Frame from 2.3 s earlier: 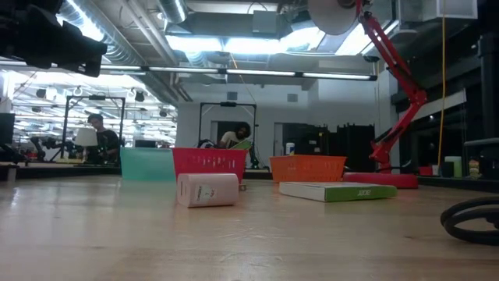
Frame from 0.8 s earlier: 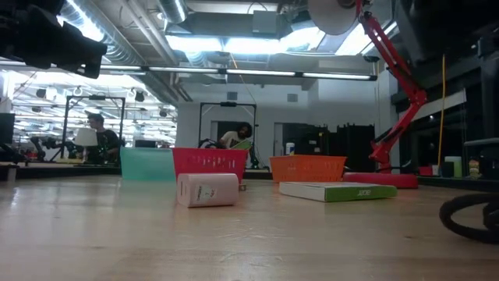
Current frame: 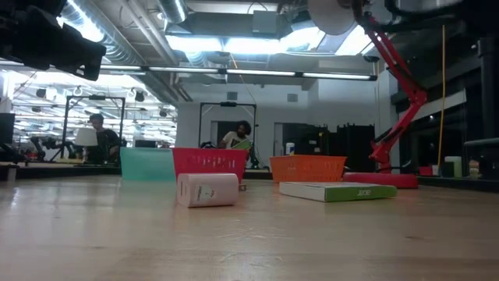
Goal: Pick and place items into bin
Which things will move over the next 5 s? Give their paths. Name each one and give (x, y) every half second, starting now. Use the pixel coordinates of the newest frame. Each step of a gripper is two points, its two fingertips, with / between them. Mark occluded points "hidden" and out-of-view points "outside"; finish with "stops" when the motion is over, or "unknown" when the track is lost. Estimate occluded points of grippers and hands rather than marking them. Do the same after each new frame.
black coiled cable: (425, 12) (366, 23) (397, 61) (353, 61) (296, 54) (240, 48) (223, 53) (223, 53) (224, 55) (225, 56) (208, 62)
robot's left gripper: (102, 50)/(102, 50) (102, 50)/(102, 50) (102, 51)/(101, 50) (94, 55)/(89, 53) (121, 57)/(104, 44) (137, 49)/(123, 34) (165, 52)/(155, 36) (207, 49)/(199, 36) (226, 24)/(216, 9) (224, 24)/(223, 23) (214, 37)/(213, 37)
robot's right gripper: (486, 53)/(483, 55) (363, 61)/(362, 63) (324, 59)/(324, 61) (301, 45)/(300, 47) (252, 64)/(252, 65) (225, 47)/(225, 48) (210, 56)/(210, 56) (210, 55)/(210, 56) (210, 59)/(210, 59) (210, 58)/(210, 59) (211, 58)/(209, 68)

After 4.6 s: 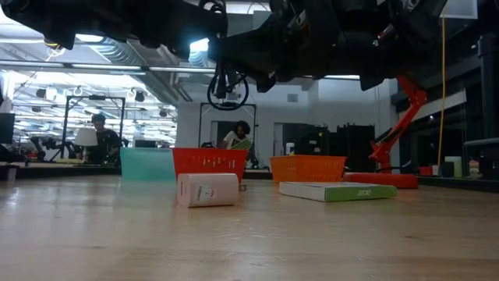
black coiled cable: (225, 56) (206, 62) (174, 61) (156, 66) (153, 76) (157, 82) (167, 96) (178, 111) (186, 122) hidden hidden
robot's left gripper: (224, 25)/(223, 24) (211, 35)/(210, 34) (178, 34)/(177, 34) (156, 42)/(155, 42) (156, 55)/(156, 55) (156, 63)/(156, 63) (171, 90)/(171, 90) (192, 96)/(193, 96) (193, 122)/(193, 123) (191, 141)/(192, 141) (199, 134)/(201, 137)
robot's right gripper: (210, 57)/(210, 60) (210, 60)/(209, 71) (230, 60)/(229, 74) (240, 60)/(240, 61) (281, 70)/(281, 70) (281, 94)/(281, 94) (278, 105)/(278, 105) (278, 116)/(278, 116) (280, 125)/(280, 125) (283, 131)/(283, 131) (284, 134)/(284, 134)

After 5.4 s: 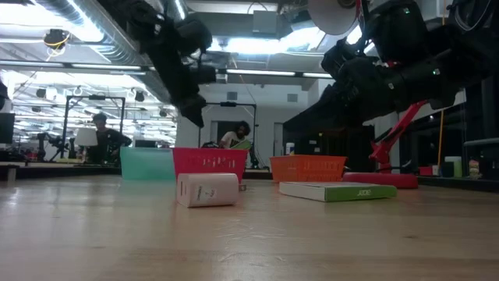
robot's left gripper: (199, 122)/(201, 126) (191, 61)/(191, 61) (179, 64)/(179, 64) (160, 75)/(160, 75) (138, 67)/(138, 67) (115, 69)/(115, 69) (21, 51)/(21, 51) outside outside outside outside
robot's right gripper: (284, 135)/(284, 135) (283, 126)/(283, 126) (285, 112)/(285, 112) (284, 105)/(284, 105) (284, 104)/(284, 104) (285, 105)/(285, 105) (287, 115)/(287, 115) (292, 129)/(292, 129) (303, 124)/(303, 124) stops

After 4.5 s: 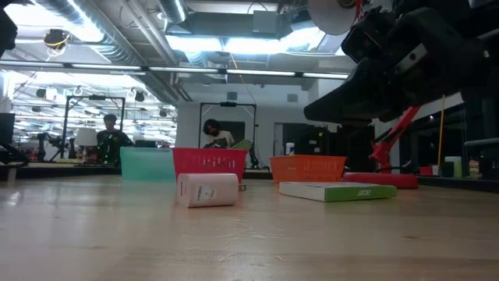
pink coiled cable: hidden hidden hidden (30, 75) (72, 33) (119, 44) (151, 62) (165, 75) (184, 72) (191, 78) (187, 91)
robot's left gripper: outside outside outside outside (83, 33)/(82, 32) (142, 55)/(141, 55) (161, 58)/(160, 58) (175, 74)/(174, 74) (192, 70)/(192, 69) (194, 79)/(194, 79) (188, 94)/(188, 94)
robot's right gripper: (305, 124)/(305, 124) (305, 124)/(305, 124) (305, 124)/(305, 124) (300, 135)/(300, 135) (303, 113)/(303, 113) (322, 100)/(322, 100) (326, 87)/(326, 87) (316, 81)/(316, 81) (283, 81)/(283, 81) (269, 74)/(269, 74) (263, 82)/(263, 82)

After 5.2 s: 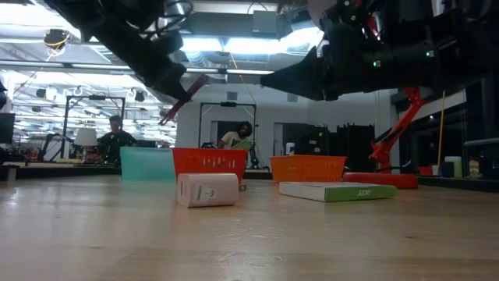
pink coiled cable: (184, 100) (181, 129) (179, 144) hidden hidden hidden hidden hidden hidden hidden hidden
robot's left gripper: (187, 99)/(187, 99) (180, 131)/(181, 131) (178, 139)/(180, 142) (191, 127)/(193, 131) (211, 75)/(211, 75) (223, 55)/(223, 55) (247, 74)/(247, 74) (261, 104)/(261, 104) (261, 105)/(261, 105) (259, 109)/(259, 109) (258, 110)/(258, 111)
robot's right gripper: (262, 88)/(262, 88) (262, 93)/(262, 93) (262, 95)/(262, 95) (263, 101)/(263, 101) (268, 83)/(268, 83) (284, 121)/(284, 121) (353, 123)/(353, 123) (396, 153)/(396, 153) (395, 174)/(395, 174) (381, 182)/(381, 182) (386, 187)/(386, 187)

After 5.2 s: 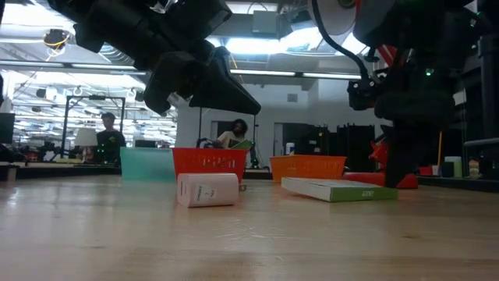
green and white Acer box: (339, 190) (337, 189) (335, 188) (333, 187) (331, 187) (328, 188) (325, 188) (321, 189) (318, 184) (316, 177) (316, 172)
robot's left gripper: (258, 110)/(258, 110) (257, 110)/(257, 110) (259, 102)/(253, 114) (261, 107)/(252, 122) (262, 116)/(249, 131) (267, 158)/(251, 176) (270, 158)/(254, 177) (269, 174)/(253, 192) (278, 167)/(264, 186) (290, 154)/(277, 174) (286, 160)/(278, 171)
robot's right gripper: (389, 196)/(389, 196) (388, 199)/(388, 199) (388, 200)/(388, 200) (387, 200)/(387, 200) (386, 201)/(386, 201) (382, 200)/(382, 200) (377, 199)/(377, 199) (374, 198)/(374, 198) (372, 198)/(372, 198) (371, 203)/(371, 203) (368, 203)/(368, 203)

